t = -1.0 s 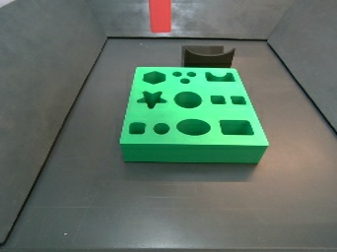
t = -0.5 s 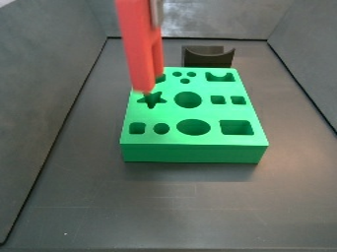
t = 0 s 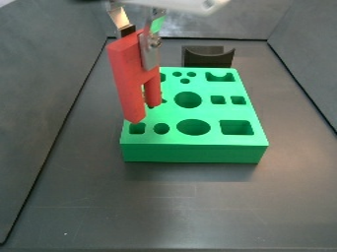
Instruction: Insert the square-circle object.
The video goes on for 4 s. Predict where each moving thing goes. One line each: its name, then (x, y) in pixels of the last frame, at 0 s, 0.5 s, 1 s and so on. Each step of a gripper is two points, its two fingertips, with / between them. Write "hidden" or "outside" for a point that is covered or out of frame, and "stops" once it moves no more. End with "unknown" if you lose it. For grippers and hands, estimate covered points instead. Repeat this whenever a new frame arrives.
red square-circle peg: (135, 74) (135, 78) (136, 85) (144, 98) (149, 102) (148, 102) (149, 108) (152, 118) (152, 128)
gripper: (152, 65)/(130, 58) (143, 71)/(130, 60) (141, 81)/(136, 66) (153, 102)/(152, 86) (151, 105)/(152, 88) (152, 101)/(153, 85) (149, 106)/(151, 90) (154, 119)/(156, 103) (155, 127)/(156, 111)

